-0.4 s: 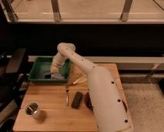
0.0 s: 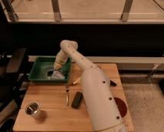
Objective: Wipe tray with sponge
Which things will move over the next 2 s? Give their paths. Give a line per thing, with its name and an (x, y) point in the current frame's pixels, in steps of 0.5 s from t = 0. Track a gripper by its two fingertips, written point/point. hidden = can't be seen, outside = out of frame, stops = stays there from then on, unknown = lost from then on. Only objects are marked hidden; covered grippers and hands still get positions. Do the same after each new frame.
dark sponge: (50, 73) (47, 72) (48, 75) (51, 73) (48, 71)
crumpled white wrapper: (57, 75) (57, 74) (58, 74) (61, 74) (60, 74)
robot's right gripper: (56, 68)/(56, 67) (51, 67)/(51, 67) (52, 71)/(52, 71) (56, 68)/(56, 67) (50, 67)/(50, 66)

